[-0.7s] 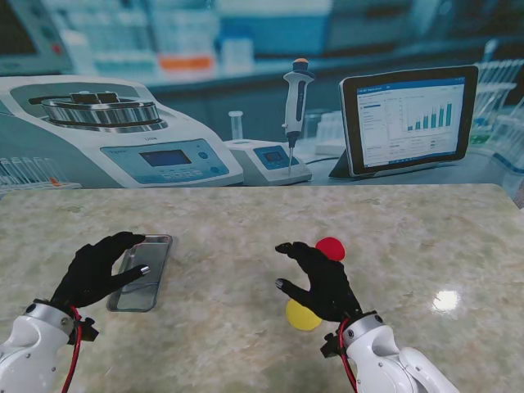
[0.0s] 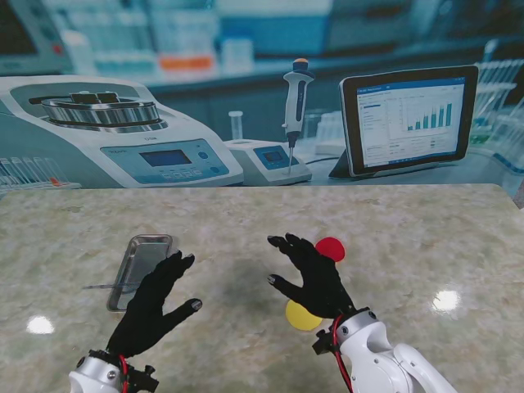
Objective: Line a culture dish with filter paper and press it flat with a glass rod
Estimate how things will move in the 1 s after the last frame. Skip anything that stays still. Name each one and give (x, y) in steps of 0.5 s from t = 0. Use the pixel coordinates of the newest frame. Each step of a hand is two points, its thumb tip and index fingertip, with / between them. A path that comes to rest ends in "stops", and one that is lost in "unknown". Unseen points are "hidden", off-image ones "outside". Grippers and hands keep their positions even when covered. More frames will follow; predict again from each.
left hand: (198, 305)/(192, 258) (211, 305)/(203, 259) (216, 300)/(206, 257)
right hand: (271, 279)/(270, 239) (268, 290)/(266, 248) (265, 299)/(264, 255)

